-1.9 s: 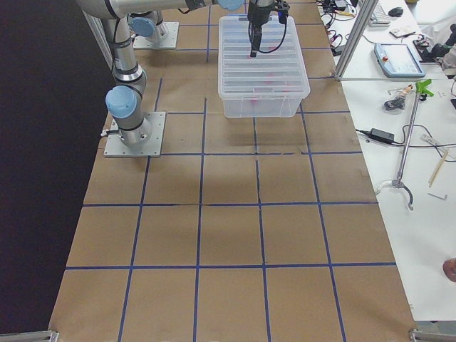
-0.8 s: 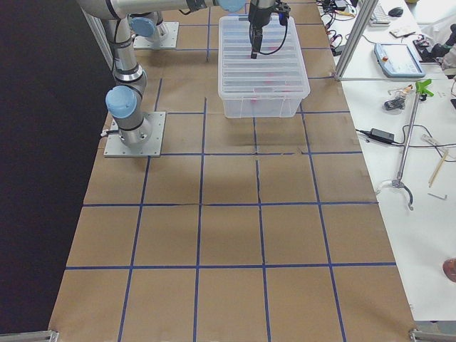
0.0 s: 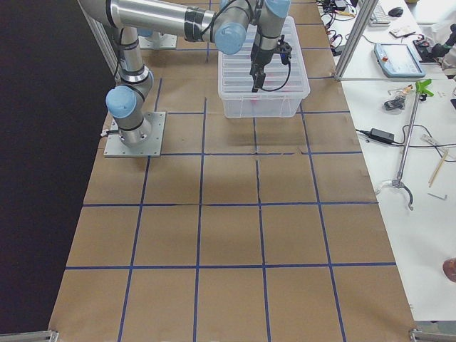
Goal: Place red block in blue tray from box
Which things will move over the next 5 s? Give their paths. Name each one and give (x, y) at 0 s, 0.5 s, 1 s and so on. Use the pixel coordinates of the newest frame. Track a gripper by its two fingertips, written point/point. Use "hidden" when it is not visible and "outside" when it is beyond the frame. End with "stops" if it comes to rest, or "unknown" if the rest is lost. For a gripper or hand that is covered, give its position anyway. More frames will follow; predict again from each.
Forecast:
clear ribbed plastic lid: (261, 56) (261, 56) (262, 56) (263, 57) (263, 62) (264, 69) (265, 76) (265, 81) (265, 87) stops
robot's right gripper: (252, 76)/(254, 92) (247, 92)/(248, 108) (248, 90)/(250, 107) (252, 97)/(254, 112) (252, 101)/(255, 116) (253, 111)/(256, 126) (253, 123)/(255, 139) (252, 132)/(254, 149) (252, 134)/(253, 151) (256, 94)/(256, 110) (250, 46)/(247, 62)

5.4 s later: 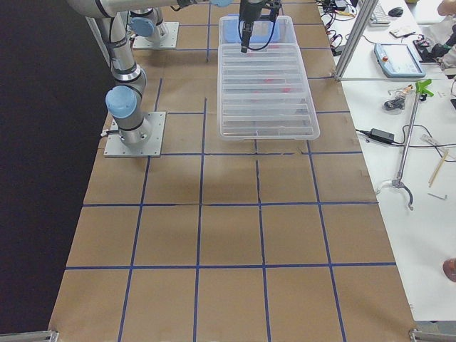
robot's left gripper: outside (249, 6)/(241, 13) (255, 20)/(241, 24) (257, 34)/(242, 36) (258, 45)/(243, 47) (258, 51)/(244, 52) (255, 54)/(245, 54) (255, 50)/(249, 50) (259, 22)/(253, 23) outside (255, 7)/(250, 7)

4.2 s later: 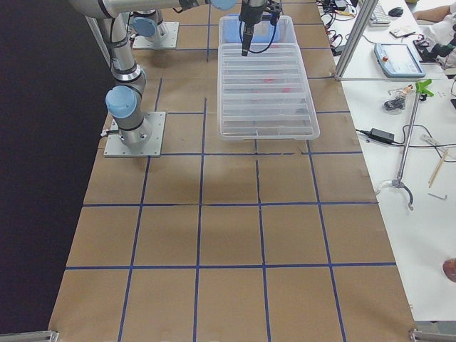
clear ribbed plastic lid: (265, 89) (265, 89) (265, 89) (265, 89) (265, 89) (265, 89) (265, 89) (265, 89) (265, 89) (265, 85) (265, 78)
robot's left gripper: (259, 7)/(253, 8) outside (254, 16)/(249, 16) (254, 25)/(249, 24) (258, 21)/(248, 21) (257, 3)/(244, 4) outside outside outside stops
robot's right gripper: (246, 42)/(244, 56) (246, 42)/(244, 56) (247, 46)/(246, 60) (252, 80)/(252, 97) (259, 130)/(260, 149) (255, 148)/(254, 168) (253, 151)/(252, 170) (252, 151)/(251, 170) (251, 146)/(249, 165) (245, 135)/(241, 153) (245, 129)/(242, 146)

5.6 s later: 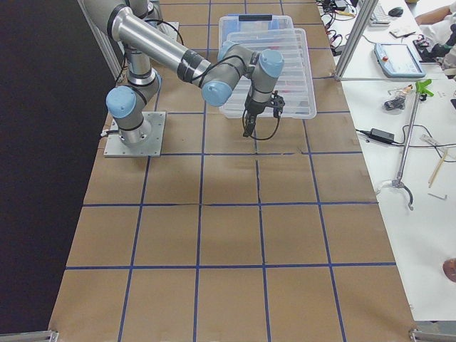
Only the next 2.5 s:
clear ribbed plastic lid: (267, 72) (267, 66) (266, 59) (266, 53) stops
robot's right gripper: (247, 119)/(245, 136) (250, 111)/(247, 127) (250, 102)/(248, 118) (252, 95)/(250, 111) (259, 75)/(257, 91) (255, 46)/(252, 61)

